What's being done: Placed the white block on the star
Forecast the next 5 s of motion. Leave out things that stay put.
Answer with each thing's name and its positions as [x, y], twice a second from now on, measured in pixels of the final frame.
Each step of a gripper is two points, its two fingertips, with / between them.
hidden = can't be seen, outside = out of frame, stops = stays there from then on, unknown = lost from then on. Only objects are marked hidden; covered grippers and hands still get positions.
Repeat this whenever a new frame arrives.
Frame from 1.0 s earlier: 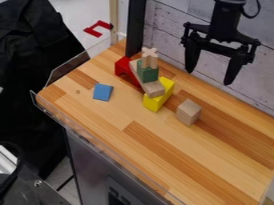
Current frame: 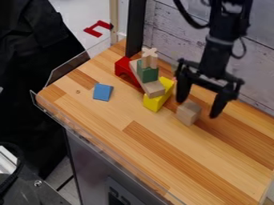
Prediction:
pale wooden cube: [189, 113] [189, 113] [189, 113] [188, 113] [187, 113] [192, 104] [197, 50] [180, 37] [166, 30] [158, 33] [156, 34]
black robot gripper: [180, 102]/[213, 117] [178, 103]/[210, 118] [176, 105]/[207, 119] [174, 105]/[203, 118] [173, 105]/[198, 117] [178, 103]/[201, 110] [183, 53]/[212, 54] [167, 41]/[195, 40] [155, 34]/[182, 32] [148, 36]/[174, 33] [146, 37]/[172, 33]

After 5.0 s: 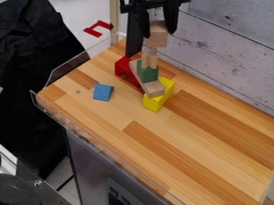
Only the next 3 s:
pale wooden cube: [156, 34] [156, 40] [155, 42] [153, 44] stops
black robot gripper: [146, 37]/[172, 33] [146, 44]/[172, 40] [145, 46]/[170, 42] [139, 49]/[170, 44] [154, 56]/[192, 55] [175, 65]/[217, 69] [188, 69]/[233, 77]

